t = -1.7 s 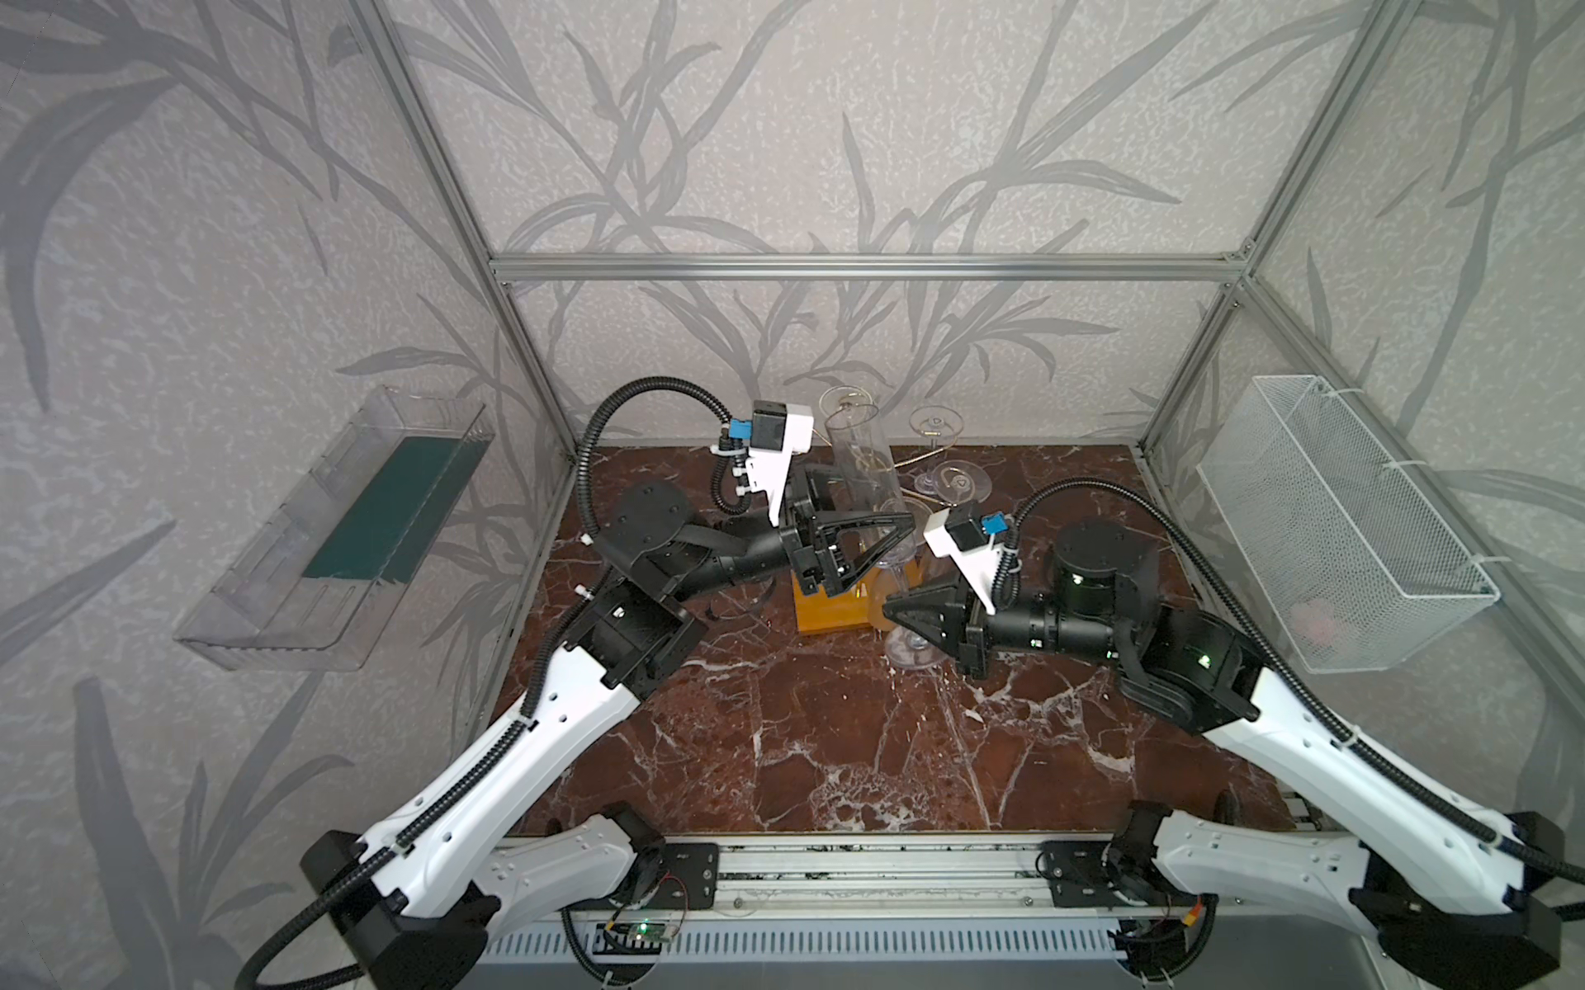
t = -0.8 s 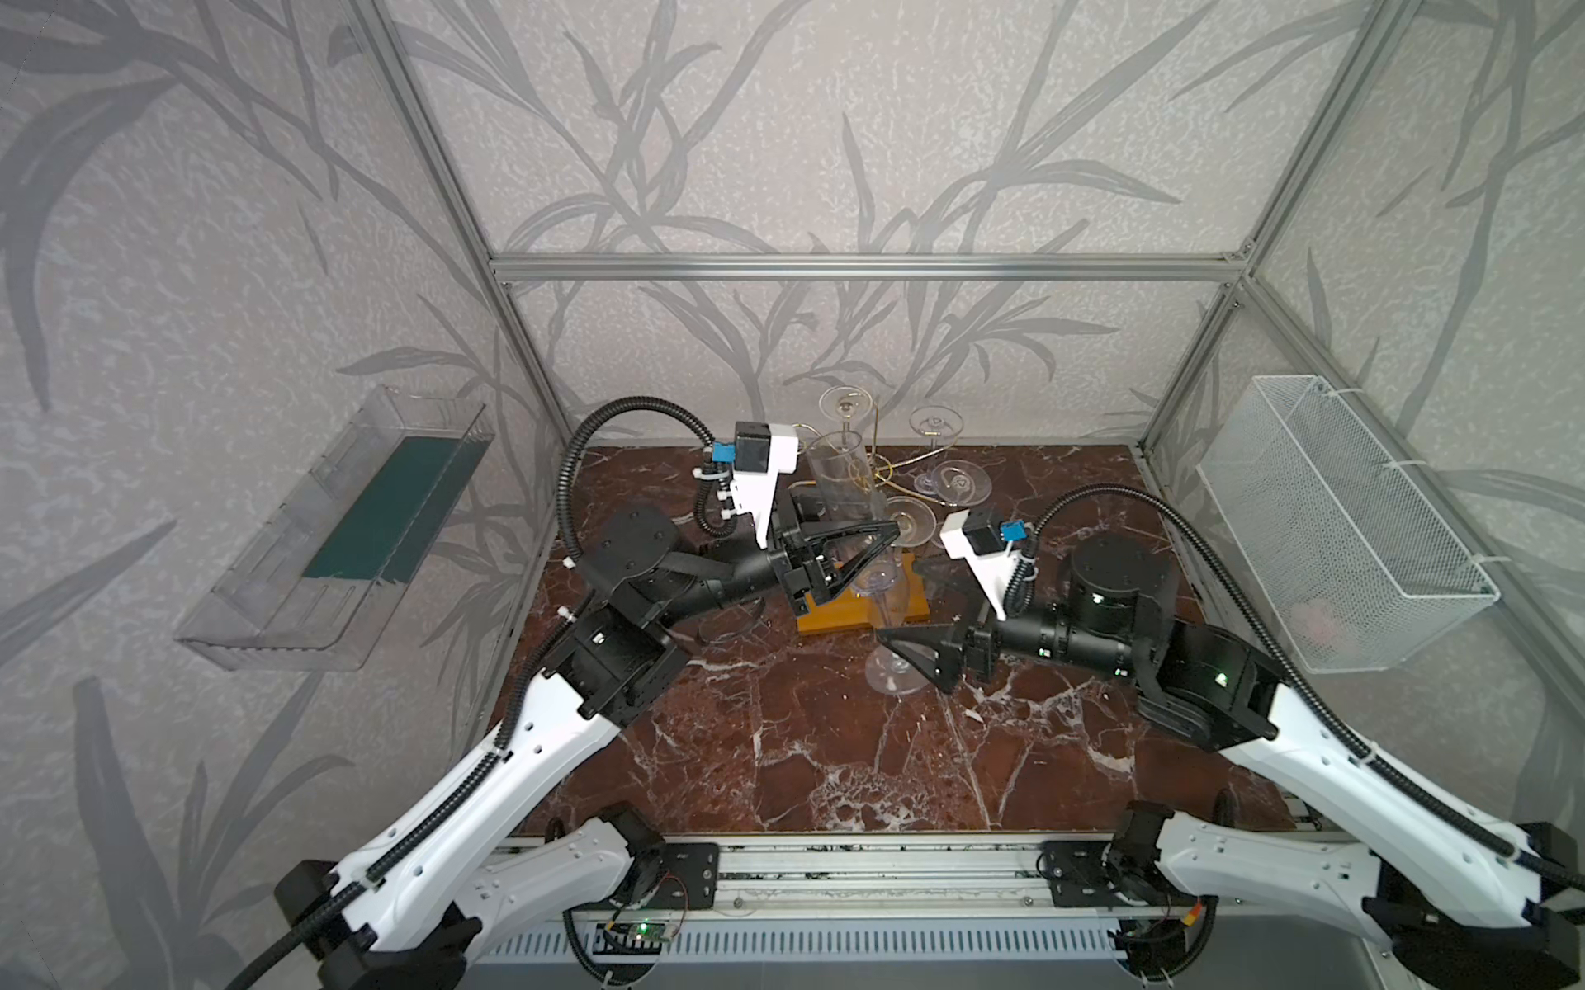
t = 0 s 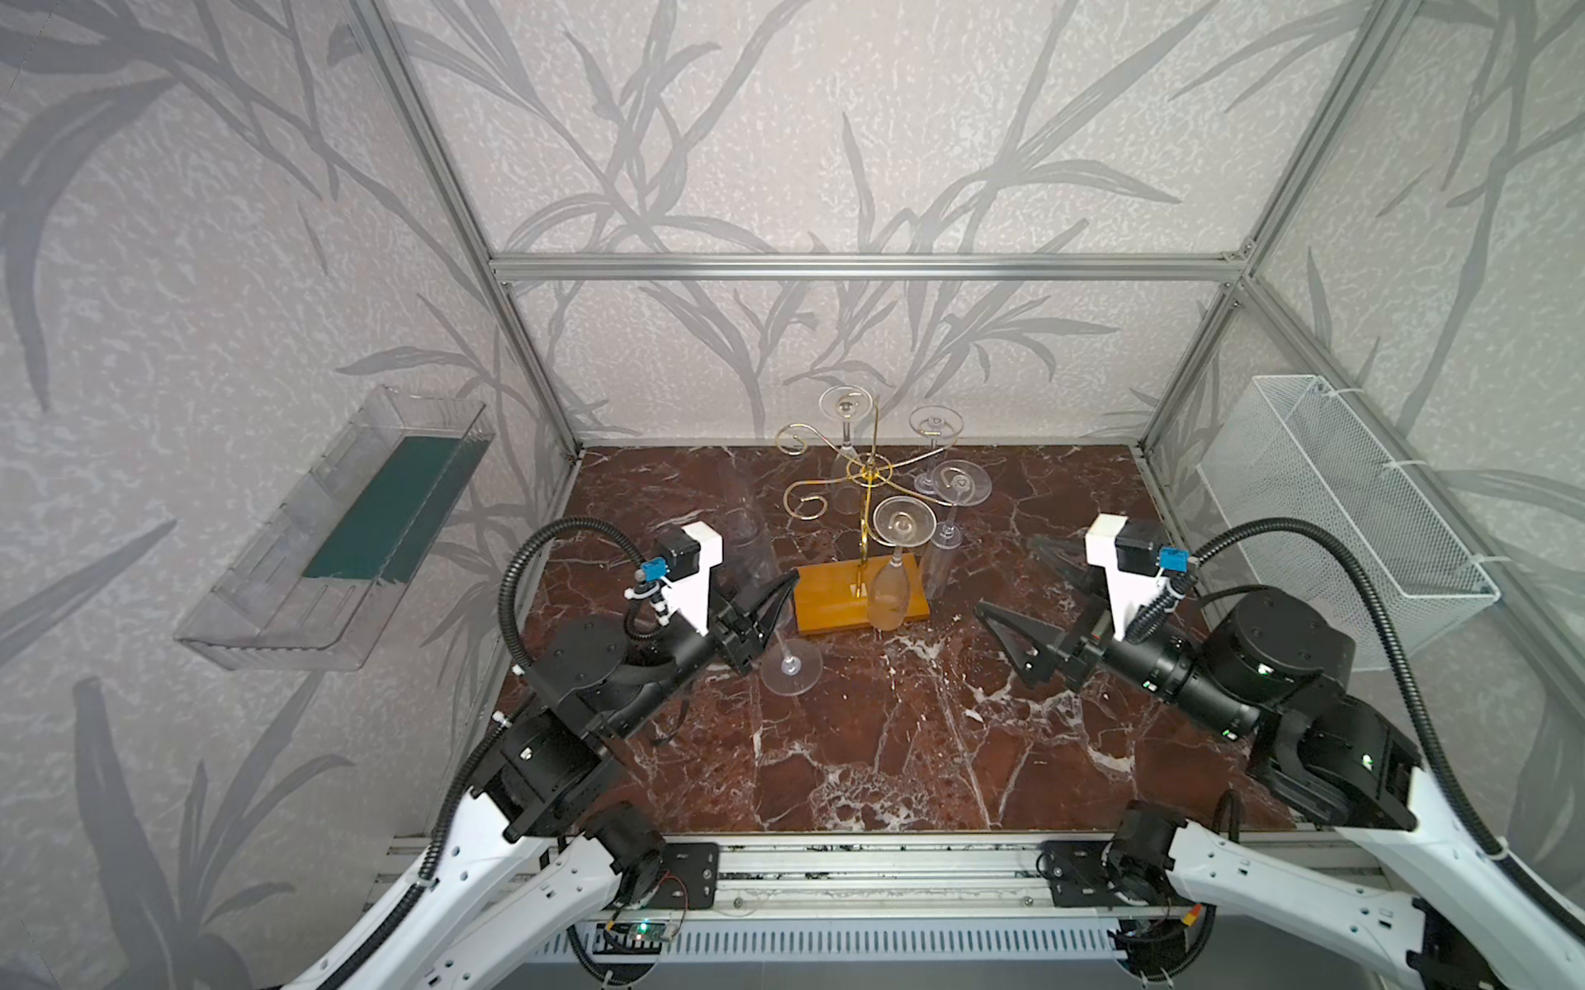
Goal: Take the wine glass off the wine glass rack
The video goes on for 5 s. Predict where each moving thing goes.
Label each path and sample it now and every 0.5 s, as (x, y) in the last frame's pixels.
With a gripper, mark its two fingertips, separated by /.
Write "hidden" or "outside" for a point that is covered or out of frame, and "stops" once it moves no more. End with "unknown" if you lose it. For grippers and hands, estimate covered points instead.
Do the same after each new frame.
robot's left gripper: (770, 551)/(796, 572) (731, 564)/(761, 575) (731, 553)/(762, 559) (730, 550)/(758, 553) (728, 548)/(756, 550) (729, 545)/(757, 546) (734, 542)/(762, 542) (724, 542)/(766, 543) (703, 552)/(767, 551) (659, 552)/(729, 543) (634, 568)/(706, 559)
robot's right gripper: (974, 606)/(1020, 542) (1005, 610)/(1058, 555) (1015, 608)/(1074, 561) (1026, 602)/(1089, 560) (1034, 600)/(1098, 561) (1036, 600)/(1100, 561) (1033, 600)/(1097, 561) (1060, 607)/(1124, 568) (1064, 599)/(1133, 565) (1042, 568)/(1113, 545) (1000, 549)/(1067, 524)

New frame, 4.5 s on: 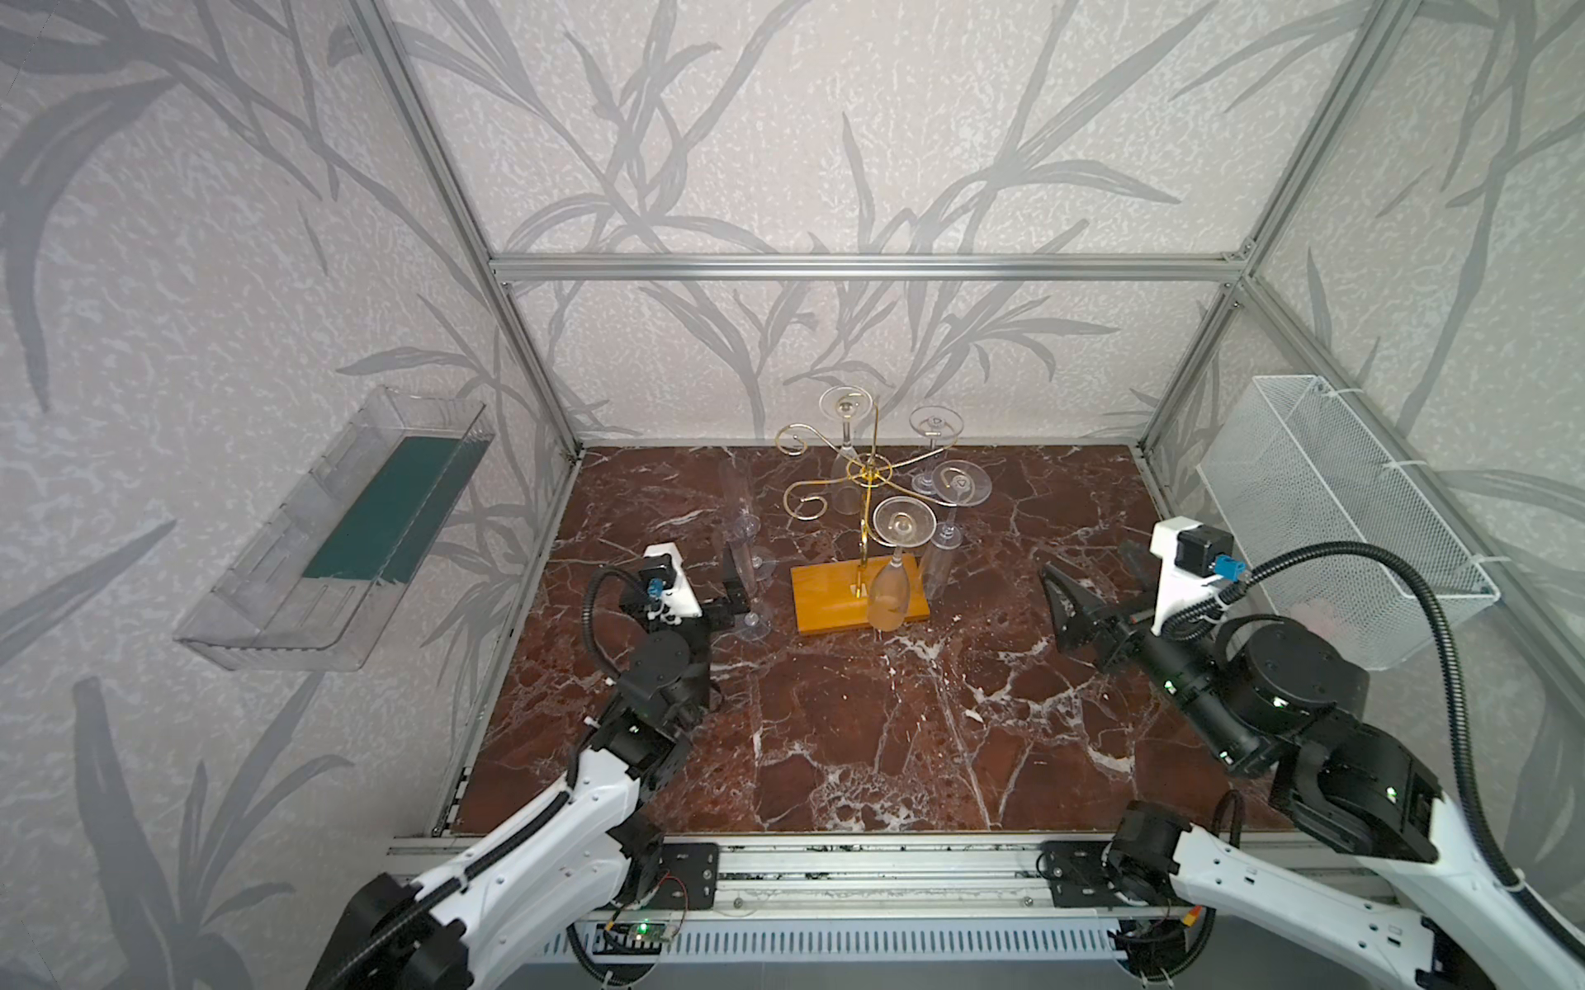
robot's left gripper: (656, 554)/(726, 545) (633, 568)/(706, 559) (636, 577)/(709, 572) (626, 588)/(698, 580) (629, 603)/(698, 592) (630, 611)/(697, 599) stops
robot's right gripper: (1040, 567)/(1111, 543) (997, 550)/(1063, 524) (958, 536)/(1001, 527) (939, 533)/(956, 539) (917, 526)/(929, 534) (919, 522)/(926, 528) (918, 522)/(921, 525) stops

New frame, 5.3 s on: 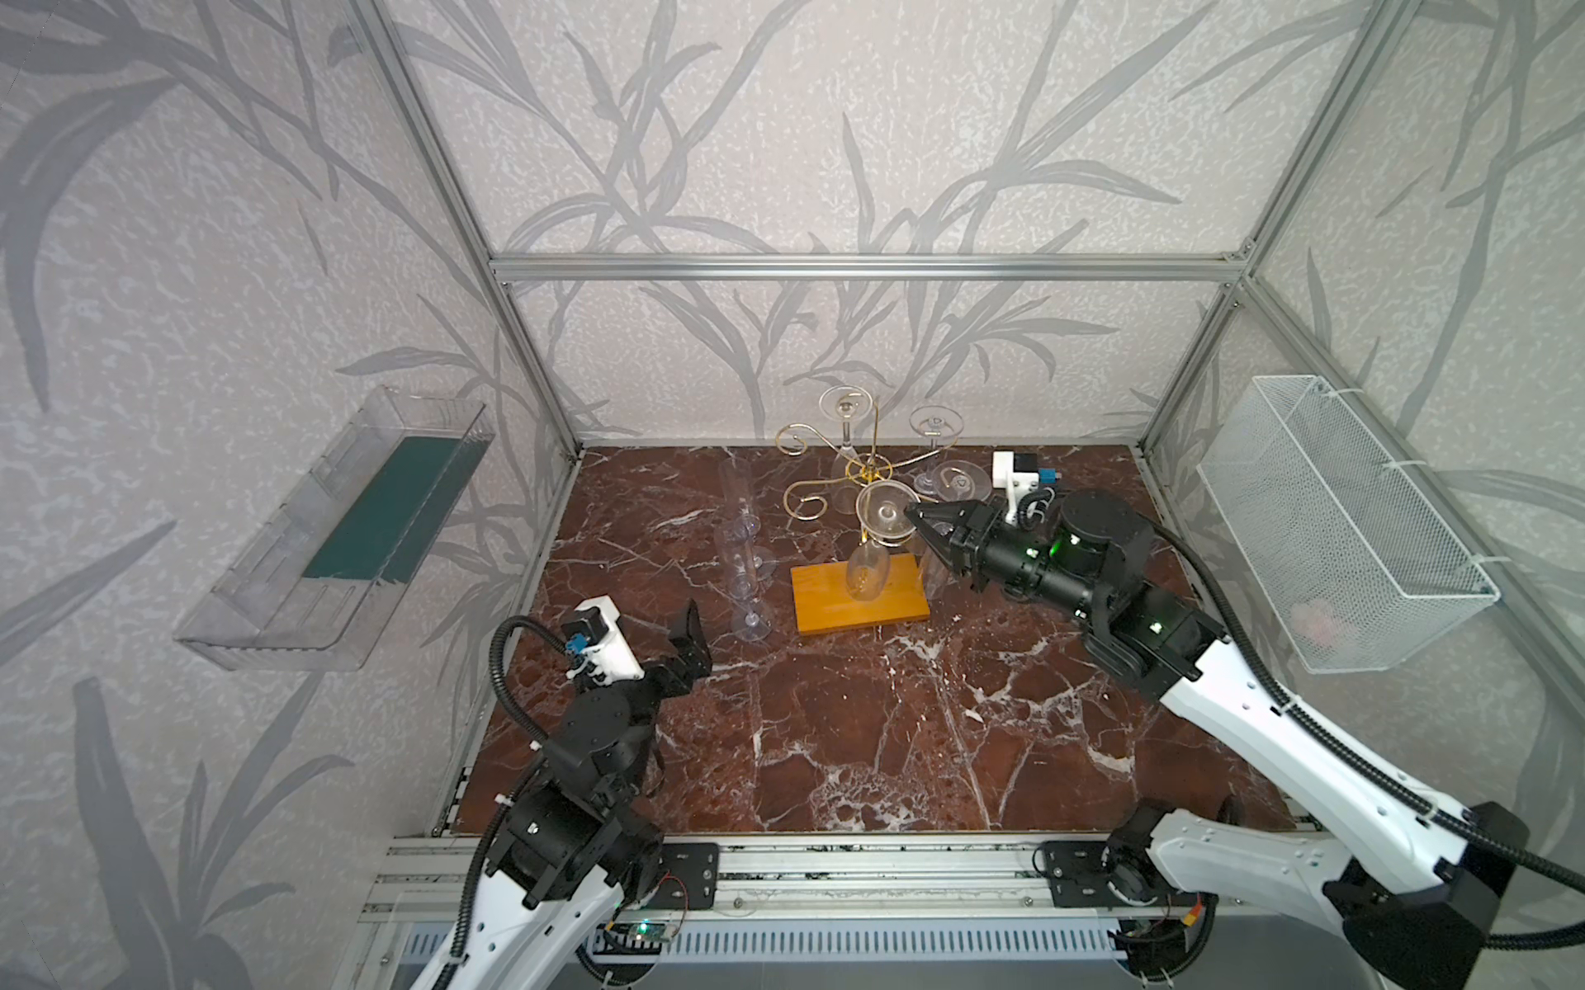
clear wine glass: (877, 537) (883, 517) (921, 538) (965, 585) (1005, 573) (1002, 493) (954, 479) (896, 495) (899, 483) (901, 485) (878, 480)
robot's left gripper: (628, 616)/(694, 603) (627, 616)/(693, 603) (624, 617)/(690, 603) (622, 613)/(688, 599) (633, 561)/(701, 552) (733, 504)/(787, 514) (837, 519)/(869, 536) (893, 542)/(913, 557) (911, 546)/(914, 549) (912, 547)/(913, 548) (875, 537)/(877, 540)
robot's right gripper: (908, 507)/(908, 509) (910, 485)/(910, 486) (942, 492)/(943, 494) (974, 561)/(975, 563) (1030, 580)/(1031, 580) (1013, 551)/(1015, 548) (960, 590)/(961, 587) (915, 614)/(916, 611) (911, 599)/(912, 597) (904, 645)/(935, 573) (996, 556)/(1065, 464)

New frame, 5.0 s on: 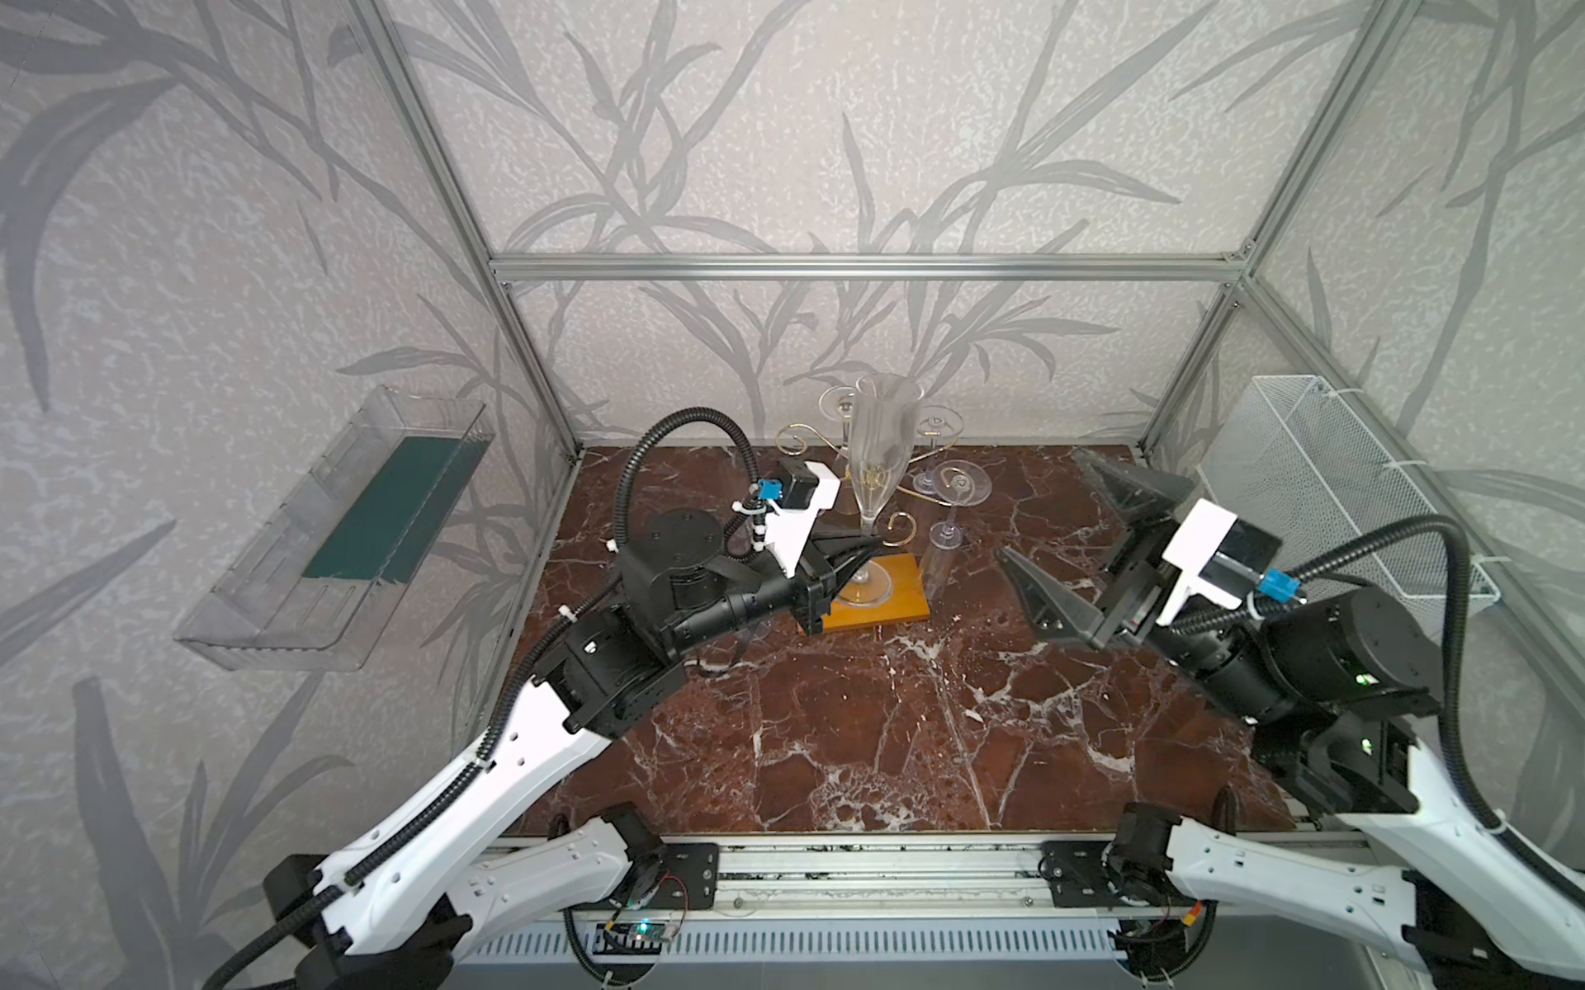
clear wine glass: (877, 480) (901, 502) (919, 518) (926, 525) (951, 562) (1033, 619) (1061, 583) (1019, 512) (1000, 511) stops
robot's left gripper: (874, 536)/(876, 539) (882, 550)/(884, 554) (895, 563)/(897, 567) (897, 567)/(899, 571) (858, 552)/(896, 608) (795, 548)/(842, 592) (750, 526)/(810, 558) (728, 508)/(794, 533) (717, 497)/(782, 517) (720, 499)/(783, 520) (729, 474)/(793, 497)
robot's right gripper: (997, 548)/(1065, 457) (882, 539)/(933, 462) (885, 510)/(925, 454) (896, 501)/(924, 464) (929, 533)/(957, 498) (1004, 591)/(1042, 568) (1046, 552)/(1083, 546) (1001, 473)/(1032, 466) (983, 471)/(1012, 465) (976, 477)/(1017, 468) (984, 471)/(1040, 458)

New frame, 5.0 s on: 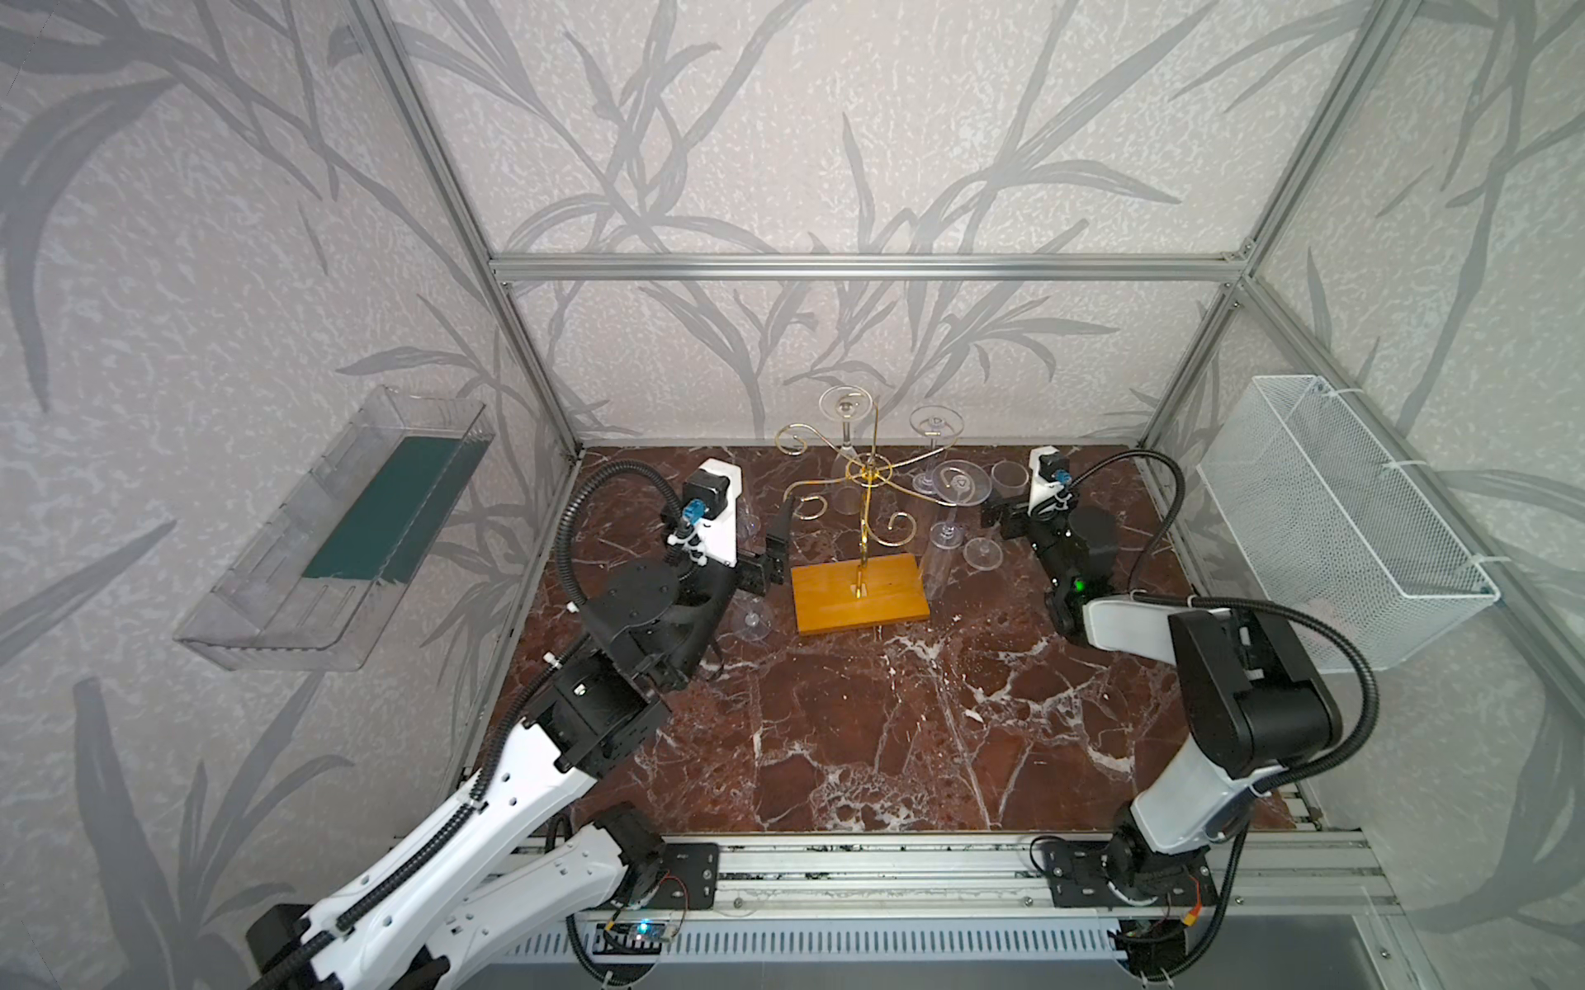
clear wine glass: (951, 527) (951, 527) (951, 527) (951, 527) (951, 527) (951, 527) (954, 517) (954, 520) (951, 524) (945, 515) (925, 505)
robot's left gripper: (728, 474)/(793, 496) (707, 492)/(771, 513) (710, 518)/(771, 535) (706, 529)/(765, 542) (701, 535)/(759, 548) (702, 537)/(759, 549) (697, 537)/(753, 549) stops
robot's right gripper: (981, 473)/(1037, 461) (1031, 462)/(1098, 451) (1048, 454)/(1091, 457) (992, 475)/(1004, 490) (981, 470)/(984, 483) (976, 473)/(977, 480) (977, 470)/(977, 472) (977, 471)/(976, 472) (977, 470)/(977, 472) (980, 459)/(979, 460) (951, 443)/(951, 445)

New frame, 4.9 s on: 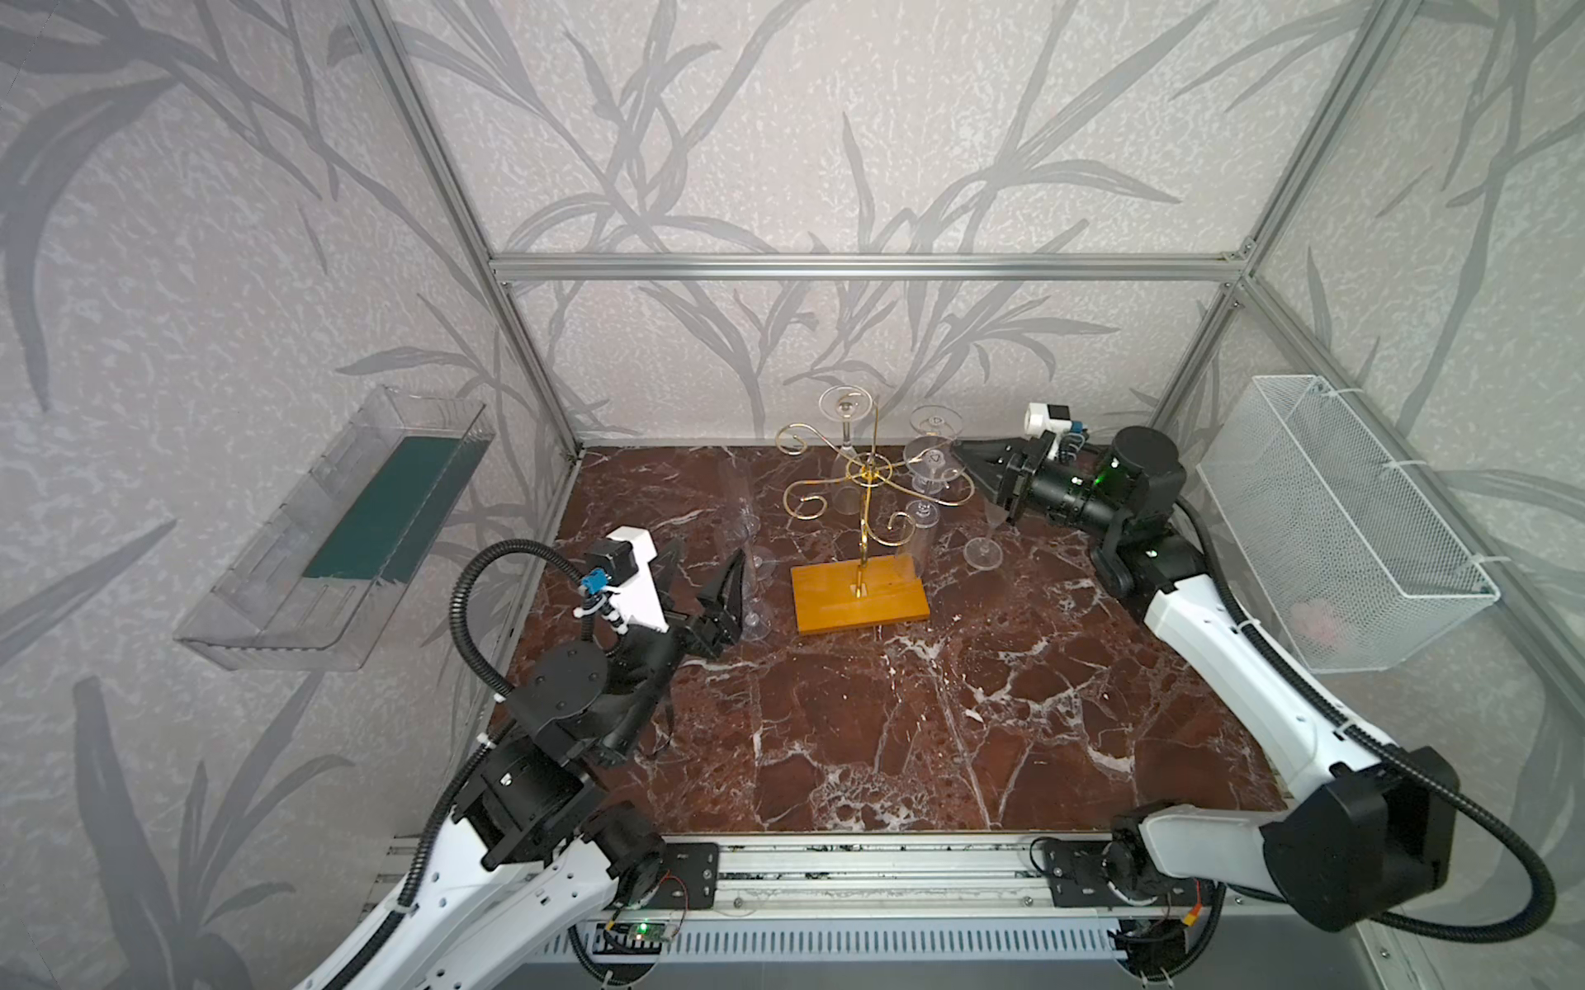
clear wine glass: (924, 507) (936, 493) (993, 500) (1048, 530) (1089, 535) (1120, 510) (1108, 487) (1056, 481) (954, 505) (932, 505) (919, 505)
robot's left gripper: (687, 542)/(743, 553) (680, 546)/(737, 557) (688, 544)/(746, 554) (702, 506)/(760, 514) (742, 465)/(796, 473) (740, 473)/(793, 482) (806, 491)/(848, 508) (863, 515)/(894, 532) (895, 538)/(917, 555) (917, 561)/(934, 575) (929, 581)/(933, 584)
robot's right gripper: (953, 445)/(953, 447) (966, 433)/(965, 434) (1027, 442)/(1026, 444) (1095, 482)/(1094, 484) (1125, 491)/(1126, 492) (1132, 508)/(1133, 507) (1109, 528)/(1110, 526) (1057, 583)/(1058, 580) (963, 639)/(963, 635) (932, 643)/(933, 640) (922, 642)/(923, 639)

